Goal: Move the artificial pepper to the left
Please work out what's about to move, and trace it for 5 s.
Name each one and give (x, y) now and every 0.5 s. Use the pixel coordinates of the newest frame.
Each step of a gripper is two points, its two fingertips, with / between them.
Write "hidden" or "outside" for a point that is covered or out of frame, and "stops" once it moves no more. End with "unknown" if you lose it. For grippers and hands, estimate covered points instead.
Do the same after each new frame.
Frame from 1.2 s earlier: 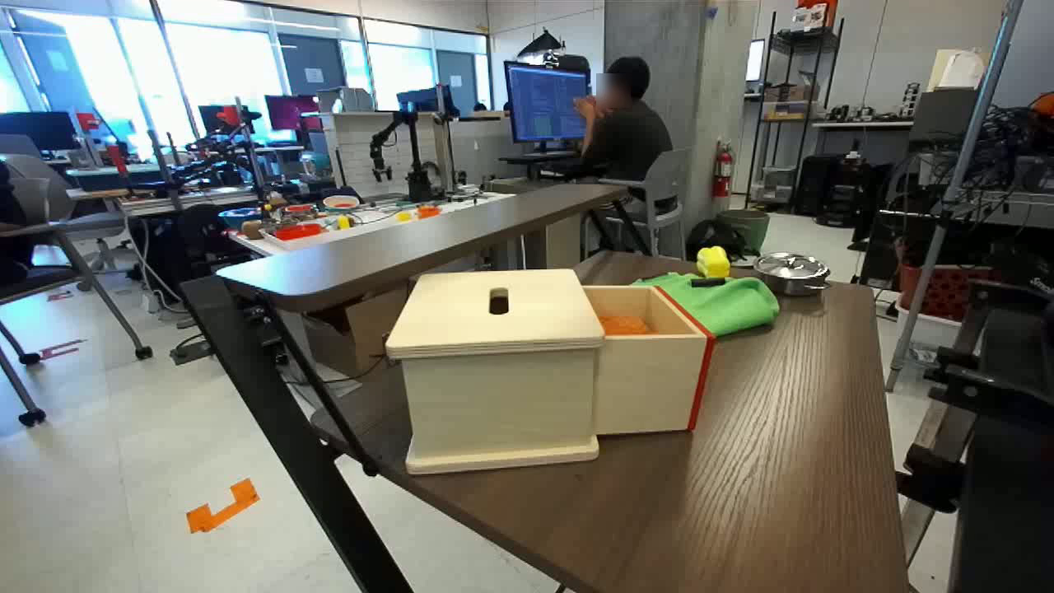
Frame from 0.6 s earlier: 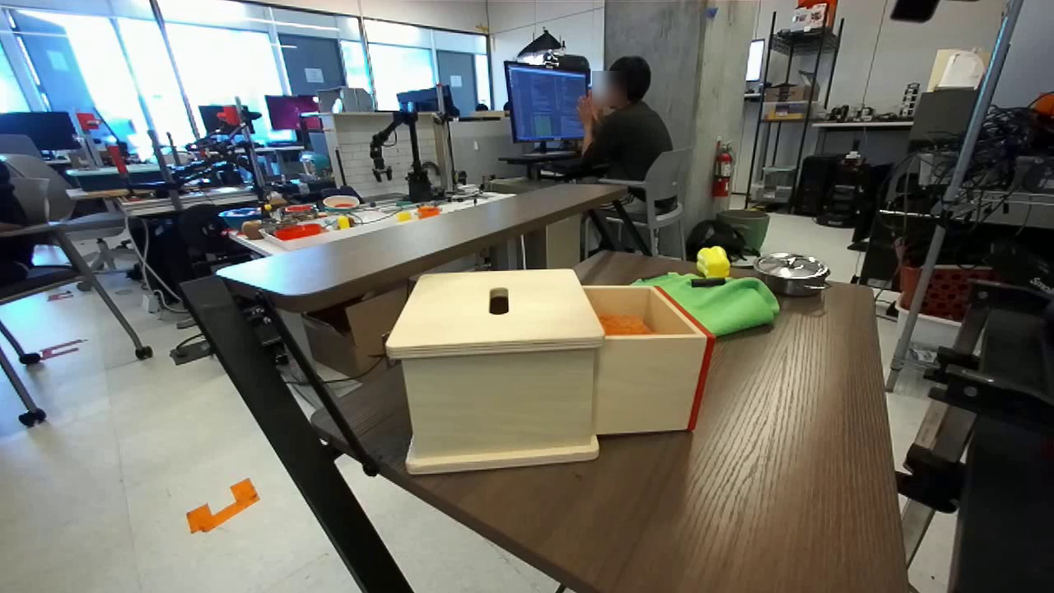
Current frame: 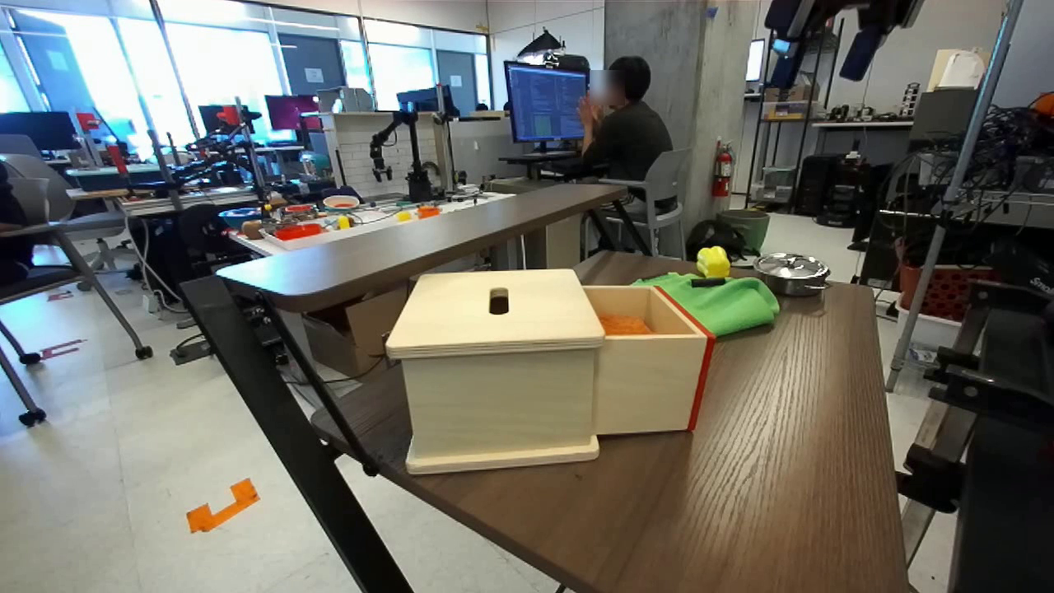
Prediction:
yellow artificial pepper: (713, 262) (713, 262) (713, 262) (713, 262) (713, 262) (717, 262) (719, 257) (715, 223) (737, 224) (762, 259) (786, 303)
gripper: (846, 78)/(781, 87) (804, 127)/(739, 132) (773, 194)/(712, 200) (745, 242)/(687, 245) (750, 251)/(694, 254) (743, 262)/(706, 264) (737, 262)/(709, 263) (729, 223)/(699, 224) (752, 215)/(719, 220) (783, 278)/(750, 287) (823, 323)/(794, 338)

